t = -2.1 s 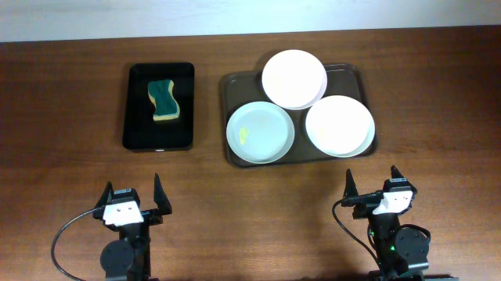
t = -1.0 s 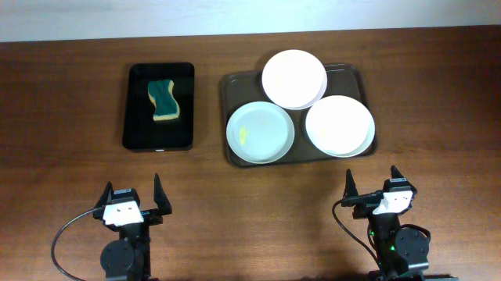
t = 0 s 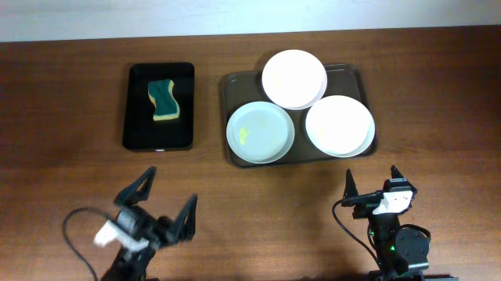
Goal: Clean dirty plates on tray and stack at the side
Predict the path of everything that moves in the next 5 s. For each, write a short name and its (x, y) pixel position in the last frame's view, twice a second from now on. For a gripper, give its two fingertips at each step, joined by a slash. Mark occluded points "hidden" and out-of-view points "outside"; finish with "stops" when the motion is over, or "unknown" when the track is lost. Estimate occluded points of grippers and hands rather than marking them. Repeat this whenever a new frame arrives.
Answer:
green and yellow sponge: (164, 100) (164, 100) (164, 100) (164, 100) (164, 100) (164, 100) (164, 100) (164, 100) (162, 100) (157, 76) (160, 74)
robot's left gripper: (154, 168)/(193, 192) (116, 130)/(171, 149) (132, 82)/(175, 86) (135, 91)/(171, 76) (142, 101)/(171, 88) (169, 105)/(170, 105) (148, 97)/(178, 87) (148, 100)/(176, 91) (163, 101)/(163, 101) (154, 76)/(154, 76) (159, 91)/(159, 91)

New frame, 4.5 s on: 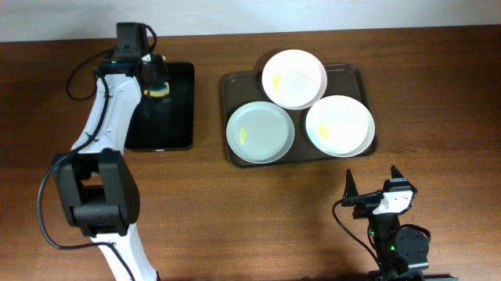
green and yellow sponge: (157, 76) (160, 74) (164, 72) (205, 99) (266, 139) (267, 134) (262, 132) (257, 130) (257, 132) (260, 134) (265, 137)
robot's left gripper: (154, 76)/(154, 76) (159, 91)/(159, 91) (145, 74)/(145, 74) (222, 123)/(222, 123) (271, 138)/(271, 138) (265, 131)/(265, 131) (255, 126)/(256, 126) (256, 129)/(256, 129) (256, 131)/(256, 131) (258, 134)/(258, 133) (268, 136)/(268, 136)
robot's right gripper: (350, 170)/(391, 167) (350, 170)/(391, 167) (350, 170)/(391, 167) (350, 170)/(391, 167) (347, 168)/(387, 163) (359, 157)/(406, 146) (334, 121)/(345, 118) (292, 121)/(303, 121) (288, 121)/(298, 121) (288, 125)/(289, 125) (289, 127)/(289, 127)

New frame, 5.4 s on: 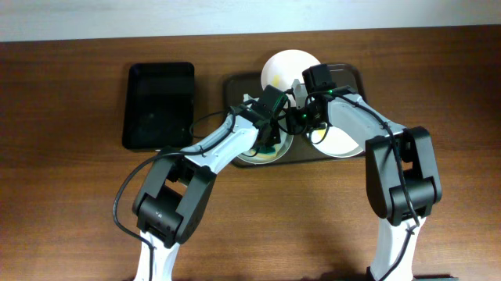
green and yellow sponge: (268, 140) (259, 139) (241, 132) (248, 132) (254, 132) (257, 133) (244, 136) (214, 121) (183, 112) (180, 113) (177, 115)
light blue plate: (260, 133) (258, 133) (258, 132) (257, 133) (257, 134) (257, 134) (256, 135) (260, 129) (267, 108) (267, 104) (268, 100)
robot's left gripper: (259, 139)/(266, 138) (251, 137)/(251, 137) (237, 127)/(237, 127) (266, 131)/(266, 131) (226, 128)/(226, 128) (263, 134)/(264, 134) (242, 138)/(243, 138) (221, 112)/(221, 112) (178, 108)/(178, 108) (170, 111)/(170, 111) (170, 112)/(170, 112)
robot's right gripper: (289, 128)/(289, 128) (288, 129)/(289, 129) (288, 129)/(289, 129) (289, 129)/(289, 129) (285, 130)/(285, 130) (287, 130)/(287, 130) (287, 130)/(287, 130) (289, 126)/(289, 126) (295, 90)/(295, 90) (278, 69)/(278, 69) (281, 75)/(281, 74)

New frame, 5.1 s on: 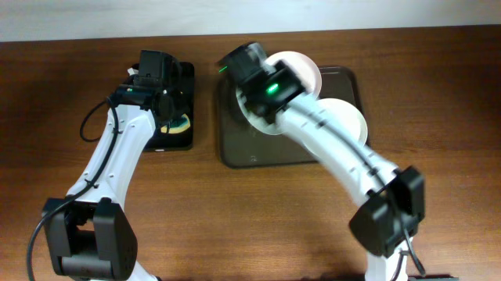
green and yellow sponge: (176, 116) (176, 116) (176, 116) (177, 115) (177, 115) (180, 115) (194, 112) (224, 113) (244, 114) (253, 114) (257, 120)
light blue plate: (268, 100) (339, 81) (397, 93) (406, 99) stops
pale pink plate: (289, 80) (289, 80) (289, 80) (289, 80) (289, 80) (290, 81) (272, 99) (259, 116) (255, 119) stops
robot's left gripper: (170, 112)/(170, 112) (171, 113)/(171, 113) (172, 113)/(172, 113) (172, 112)/(172, 112) (172, 111)/(172, 111) (174, 113)/(174, 113) (192, 110)/(193, 110) (226, 111)/(226, 111) (240, 117)/(240, 117) (255, 117)/(255, 117) (245, 120)/(245, 120)
robot's right gripper: (289, 77)/(289, 77) (418, 80)/(418, 81) (442, 116)/(442, 116) (415, 104)/(433, 119) (310, 74)/(337, 72) (316, 84)/(323, 84) (302, 98)/(302, 97) (280, 113)/(288, 112) (283, 108)/(284, 108) stops

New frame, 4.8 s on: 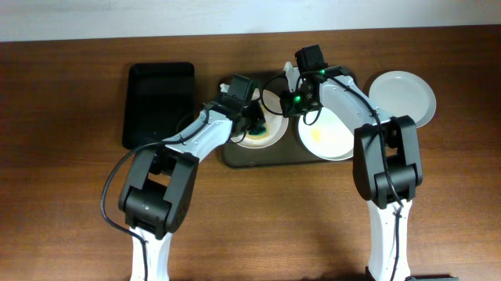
green and yellow sponge: (258, 121) (255, 118) (252, 115) (242, 113) (209, 108) (176, 109) (166, 112) stops
pale pink plate: (256, 119) (255, 119) (255, 119) (253, 119) (253, 118) (258, 98) (267, 81) (293, 76) (372, 79) (417, 87) (409, 97)
robot's left gripper: (255, 120)/(255, 120) (231, 113)/(231, 113) (255, 107)/(255, 107) (232, 114)/(232, 113) (197, 86)/(198, 86) (155, 105)/(155, 105) (153, 109)/(153, 109) (156, 110)/(156, 110) stops
robot's right gripper: (285, 110)/(285, 110) (284, 112)/(284, 112) (284, 112)/(284, 112) (284, 112)/(284, 112) (283, 113)/(283, 113) (297, 66)/(297, 66) (272, 53)/(272, 53) (279, 50)/(279, 50) (385, 64)/(385, 64) (449, 111)/(449, 112) (411, 111)/(421, 122)

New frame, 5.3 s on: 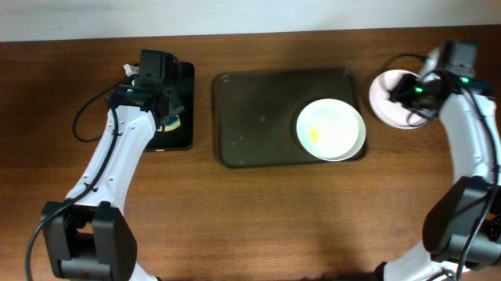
green and yellow sponge: (169, 113) (171, 114) (171, 114) (171, 114) (171, 114) (171, 114) (171, 114) (171, 114) (172, 114) (184, 112) (214, 109)
white plate: (331, 130) (331, 130) (331, 130) (331, 130) (330, 130) (329, 130) (326, 130) (325, 130) (316, 131) (297, 130) (285, 125)
robot's left gripper: (160, 110)/(160, 110) (163, 110)/(163, 110) (164, 110)/(164, 110) (164, 110)/(164, 110) (164, 110)/(164, 110) (164, 110)/(164, 110) (164, 110)/(164, 110) (164, 110)/(164, 110) (164, 109)/(164, 109) (172, 109)/(172, 109) (253, 112)/(253, 112)
robot's right gripper: (385, 92)/(406, 101) (343, 116)/(362, 111) (344, 126)/(357, 122) (346, 118)/(364, 113) (349, 128)/(362, 126) (350, 131)/(363, 129) (350, 130)/(359, 129) (349, 126)/(360, 125) (347, 132)/(354, 132) (327, 126)/(329, 126) (297, 124)/(297, 124)

